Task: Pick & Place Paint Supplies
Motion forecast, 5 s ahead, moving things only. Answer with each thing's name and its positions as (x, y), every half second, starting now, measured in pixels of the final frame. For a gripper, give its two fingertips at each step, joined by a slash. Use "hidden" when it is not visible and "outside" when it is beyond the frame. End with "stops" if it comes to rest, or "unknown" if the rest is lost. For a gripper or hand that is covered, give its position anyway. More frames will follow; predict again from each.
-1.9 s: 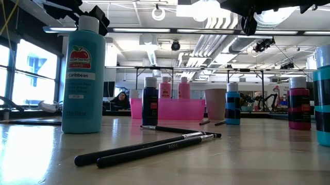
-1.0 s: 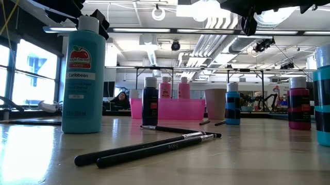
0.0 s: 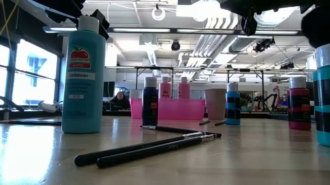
large teal paint bottle: (84, 77) (84, 77) (84, 77) (84, 77) (84, 77) (84, 77) (87, 77) (92, 79) (96, 81) (100, 82) (95, 82)
robot's left gripper: (106, 37)/(78, 14) (106, 37)/(79, 15) (108, 43)/(80, 20) (110, 40)/(82, 16) (105, 36)/(85, 19) (103, 34)/(88, 22) (105, 38)/(93, 26) (111, 50)/(106, 39) (114, 54)/(114, 44) (115, 55)/(118, 45) (113, 54)/(114, 43)

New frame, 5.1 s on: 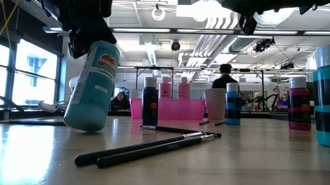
large teal paint bottle: (94, 82) (97, 80) (101, 81) (108, 65) (116, 45) (126, 30) (142, 39) (144, 61) (146, 79) (146, 88) hidden
robot's left gripper: (113, 54)/(114, 43) (117, 49)/(116, 40) (118, 49)/(117, 41) (124, 40)/(123, 32) (124, 27)/(124, 20) (134, 2)/outside (145, 19)/(148, 15) (146, 45)/(150, 43) (146, 65)/(150, 64) (148, 73)/(152, 73) (148, 77)/(152, 77)

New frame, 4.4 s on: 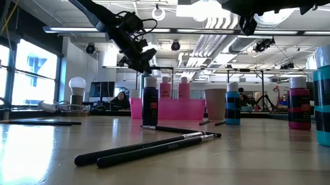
robot's left gripper: (147, 72)/(151, 72) (148, 77)/(152, 77) (150, 81)/(154, 80) (150, 82)/(155, 81) (150, 82)/(155, 81) (150, 83)/(155, 82) (150, 82)/(158, 80) (148, 83)/(157, 81) (145, 70)/(154, 67) (151, 28)/(157, 21) outside

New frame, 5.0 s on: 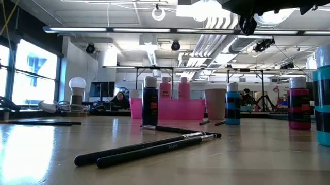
robot's left gripper: outside outside outside outside (82, 1)/outside (82, 1)/outside outside (82, 0)/outside stops
robot's right gripper: (222, 7)/(222, 7) (222, 7)/(222, 7) (220, 12)/(220, 12) (220, 15)/(220, 16) (220, 13)/(220, 13) (221, 8)/(221, 8) (221, 8)/(221, 8) (220, 9)/(220, 9) (217, 5)/(217, 6) (213, 14)/(213, 14) (220, 21)/(220, 21)

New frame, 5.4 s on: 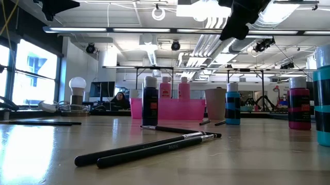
small blue paint bottle with black bands: (233, 104) (233, 104) (233, 104) (233, 104) (233, 104) (233, 104) (237, 103) (241, 103) (213, 67) (192, 44) (180, 62)
robot's right gripper: (222, 37)/(221, 41) (225, 60)/(225, 67) (229, 74)/(228, 78) (229, 78)/(228, 82) (230, 85)/(229, 89) (230, 87)/(230, 89) (230, 87)/(230, 89) (238, 84)/(237, 86) (213, 49)/(213, 52) (195, 30)/(196, 33) (182, 50)/(184, 52)

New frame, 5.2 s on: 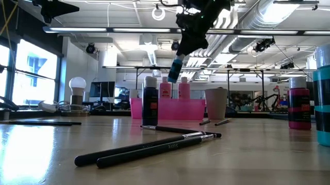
small blue paint bottle with black bands: (176, 69) (183, 83) (186, 91) (188, 100) (190, 104) stops
robot's right gripper: (178, 56)/(181, 58) (184, 72)/(187, 74) (184, 80)/(187, 81) (187, 90)/(190, 91) (188, 92)/(191, 92) (188, 91)/(192, 92) (189, 64)/(193, 68) (189, 11)/(191, 22) (179, 1)/(180, 13) outside outside/(207, 0)

